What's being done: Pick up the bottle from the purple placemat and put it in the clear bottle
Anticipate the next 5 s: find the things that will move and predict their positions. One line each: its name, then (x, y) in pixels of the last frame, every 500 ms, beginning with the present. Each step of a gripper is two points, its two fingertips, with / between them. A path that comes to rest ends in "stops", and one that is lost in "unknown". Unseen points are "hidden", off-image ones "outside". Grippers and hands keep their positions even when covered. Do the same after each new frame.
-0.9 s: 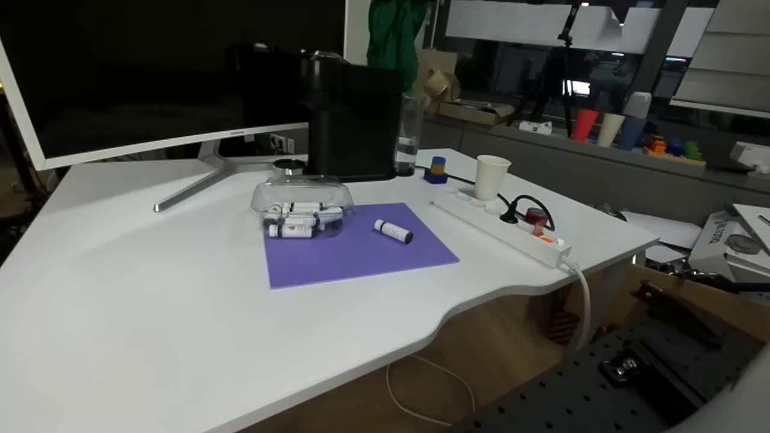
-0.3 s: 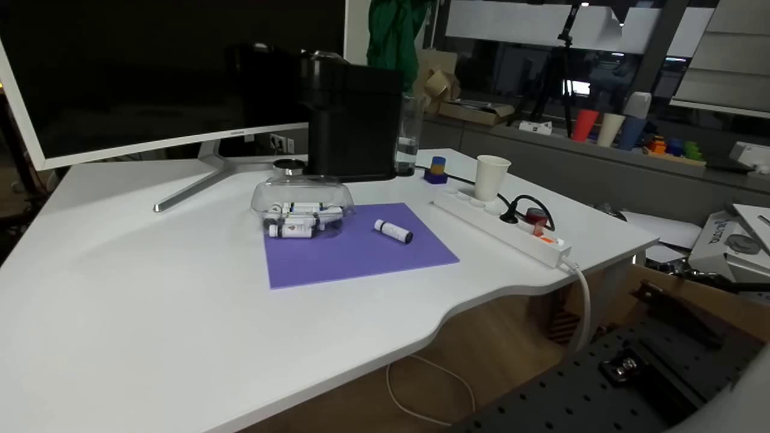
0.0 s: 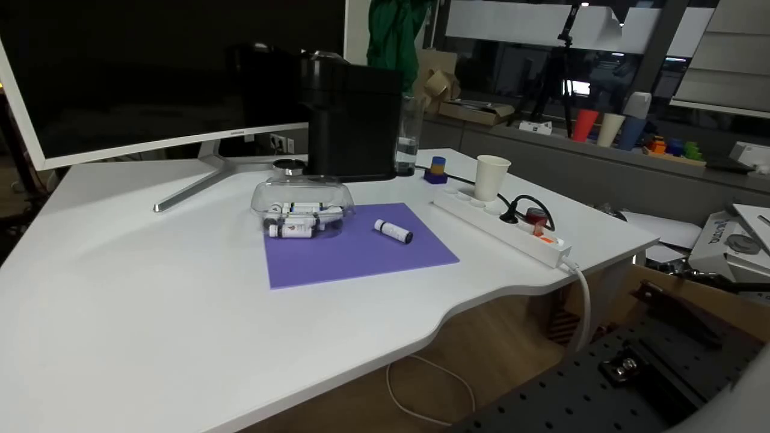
small white-labelled bottle: (393, 231) (393, 231) (393, 231) (393, 231) (393, 231) (393, 231) (393, 229) (386, 210) (352, 166) (312, 173) (306, 190)
gripper: (530, 1)/outside (486, 60)/(436, 57) (434, 116)/(403, 125) (429, 127)/(400, 137) (424, 179)/(396, 193) (415, 211)/(391, 225) (404, 230)/(394, 237) (393, 209)/(386, 213) (358, 165)/(350, 169) (319, 174)/(309, 177) (315, 192)/(303, 196)

